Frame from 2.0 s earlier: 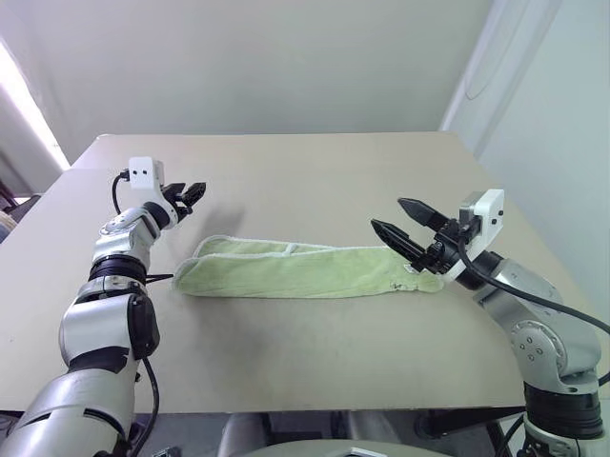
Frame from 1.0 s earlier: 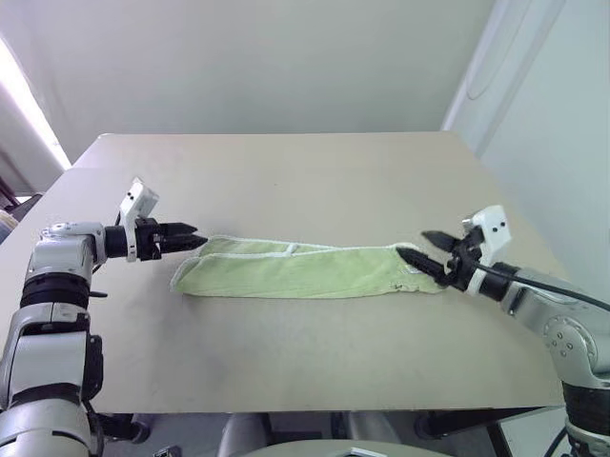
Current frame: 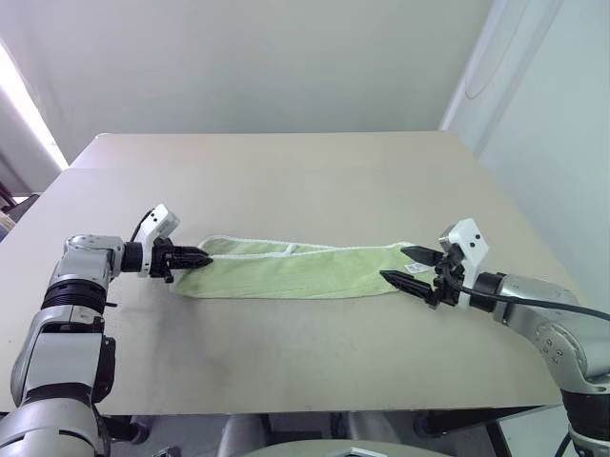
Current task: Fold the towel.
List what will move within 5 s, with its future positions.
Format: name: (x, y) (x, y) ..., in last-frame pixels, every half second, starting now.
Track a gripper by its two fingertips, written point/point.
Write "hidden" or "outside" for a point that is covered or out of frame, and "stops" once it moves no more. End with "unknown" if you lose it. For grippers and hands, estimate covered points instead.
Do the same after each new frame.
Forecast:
light green towel: (305, 269) (305, 269) (305, 269) (305, 269) (305, 269) (305, 269) (305, 269) (308, 268) (320, 220) (323, 188) (302, 233)
left gripper: (213, 260)/(209, 255) (209, 263)/(205, 260) (210, 270)/(204, 264) (211, 270)/(208, 268) (207, 271)/(204, 269) (208, 272)/(205, 270) (207, 274)/(204, 272) (210, 267)/(207, 264) (217, 198)/(215, 196) (215, 154)/(213, 153) (195, 207)/(192, 205)
right gripper: (379, 271)/(400, 248) (380, 268)/(401, 246) (380, 265)/(402, 244) (382, 265)/(404, 245) (385, 231)/(412, 221) (388, 242)/(415, 238) (389, 250)/(413, 245) (402, 240)/(406, 239) (427, 177)/(430, 176) (439, 147)/(443, 145) (417, 236)/(424, 233)

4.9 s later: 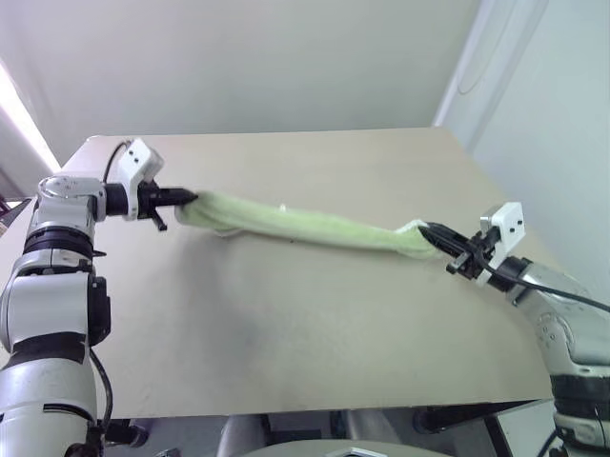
light green towel: (303, 226) (296, 262) (300, 272) (300, 277) (310, 276) (316, 272) (315, 273) (316, 269) stops
left gripper: (198, 197)/(195, 195) (181, 245)/(178, 243) (182, 265)/(179, 262) (173, 274)/(170, 272) (199, 262)/(196, 259) (202, 254)/(199, 251) (202, 255)/(199, 252) (211, 243)/(208, 240) (213, 227)/(210, 225) (216, 222)/(211, 218) (219, 231)/(205, 219)
right gripper: (418, 227)/(425, 224) (413, 273)/(419, 269) (419, 279)/(425, 274) (428, 293)/(433, 288) (437, 277)/(443, 272) (443, 267)/(450, 263) (440, 262)/(446, 259) (440, 251)/(447, 248) (436, 252)/(442, 249) (427, 262)/(436, 259) (417, 260)/(437, 252)

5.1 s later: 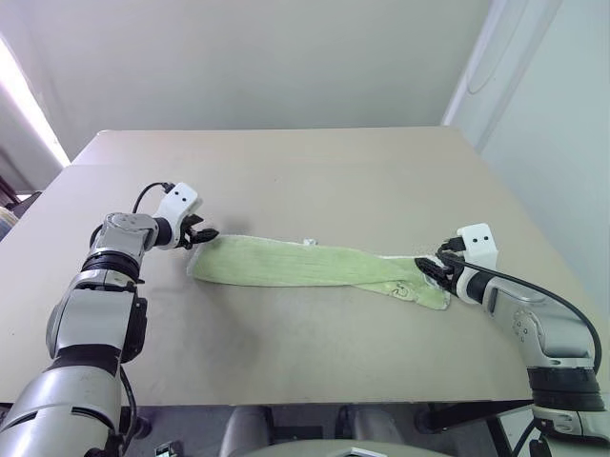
light green towel: (315, 267) (315, 267) (315, 267) (316, 266) (316, 265) (321, 267) (342, 276) (344, 277) (347, 272) (328, 272) (312, 273)
left gripper: (219, 232)/(204, 219) (227, 209)/(210, 197) (256, 233)/(245, 217) (266, 244)/(258, 227) stops
right gripper: (415, 259)/(437, 250) (427, 227)/(433, 236) (421, 255)/(418, 279) (414, 275)/(417, 301) (418, 277)/(423, 300) (432, 284)/(438, 300) (462, 292)/(465, 298) (456, 272)/(459, 276) (462, 249)/(466, 253) (399, 262)/(402, 266) (352, 270)/(355, 273)

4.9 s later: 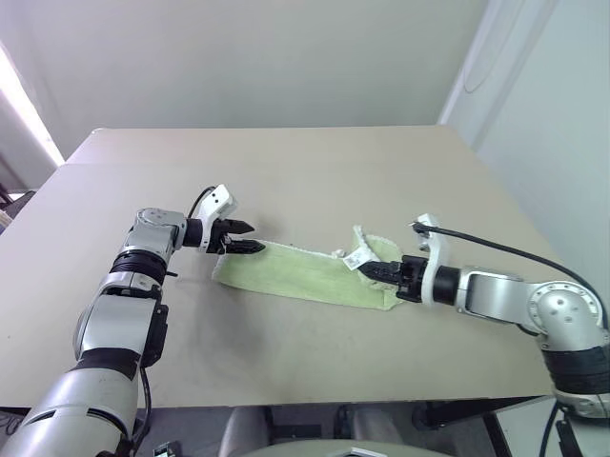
light green towel: (314, 272) (306, 274) (304, 274) (304, 274) (304, 274) (304, 274) (304, 274) (305, 274) (306, 274) (279, 263) (271, 260)
left gripper: (266, 247)/(254, 229) (265, 247)/(254, 229) (265, 247)/(254, 228) (264, 246)/(254, 228) (263, 244)/(252, 226) (254, 246)/(243, 229) (230, 253)/(217, 240) (235, 267)/(227, 262) (241, 270)/(237, 267) (214, 251)/(211, 248) (219, 245)/(216, 242)
right gripper: (357, 268)/(360, 270) (330, 278)/(333, 281) (312, 260)/(330, 255) (332, 251)/(360, 243) (322, 268)/(350, 253) (311, 263)/(340, 246) (318, 217)/(349, 206) (316, 220)/(347, 211) (322, 223)/(353, 218) (329, 252)/(355, 234) (332, 275)/(357, 250)

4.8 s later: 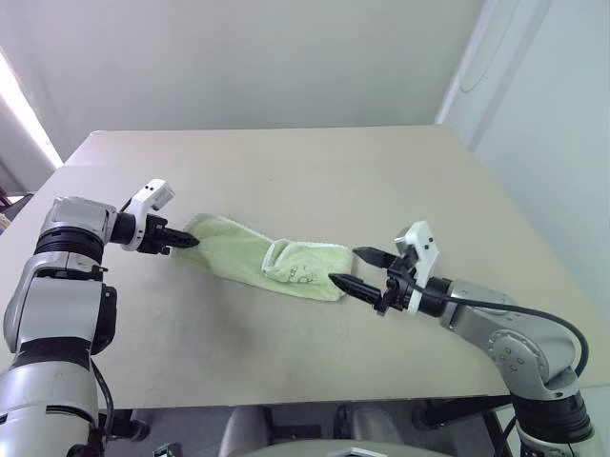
light green towel: (264, 258) (281, 262) (298, 266) (308, 269) (308, 270) (307, 270) (306, 271) stops
left gripper: (199, 243)/(196, 240) (248, 249)/(245, 246) (296, 255)/(293, 252) (329, 265)/(324, 257) (336, 272)/(330, 255) (310, 259)/(301, 244) (294, 256)/(285, 239) (295, 269)/(290, 245) (296, 279)/(295, 255) stops
right gripper: (328, 275)/(353, 249) (339, 276)/(364, 251) (349, 276)/(376, 253) (357, 276)/(385, 255) (359, 275)/(389, 255) (333, 242)/(361, 224) (307, 246)/(335, 225) (294, 285)/(320, 259) (296, 272)/(320, 245) (299, 276)/(323, 250) (299, 279)/(323, 255)

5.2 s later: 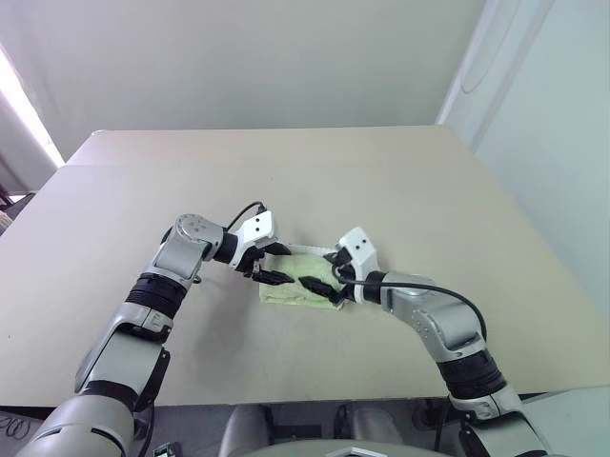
light green towel: (306, 275) (304, 274) (303, 273) (307, 274) (312, 270) (316, 264) (372, 228) (431, 223) (435, 242) (437, 258) (435, 259)
left gripper: (295, 281)/(292, 253) (255, 230)/(247, 206) (238, 247)/(231, 224) (244, 262)/(237, 240) (248, 265)/(241, 242) (252, 264)/(243, 241) (256, 262)/(247, 239) (259, 261)/(251, 238) (262, 262)/(254, 240) (264, 264)/(256, 241) (267, 263)/(259, 240)
right gripper: (298, 278)/(323, 256) (334, 278)/(358, 253) (315, 290)/(338, 255) (291, 309)/(309, 271) (297, 302)/(308, 275) (309, 280)/(313, 268) (369, 239)/(372, 232) (425, 232)/(433, 221) (417, 247)/(438, 229) (417, 240)/(452, 220) (405, 247)/(435, 231)

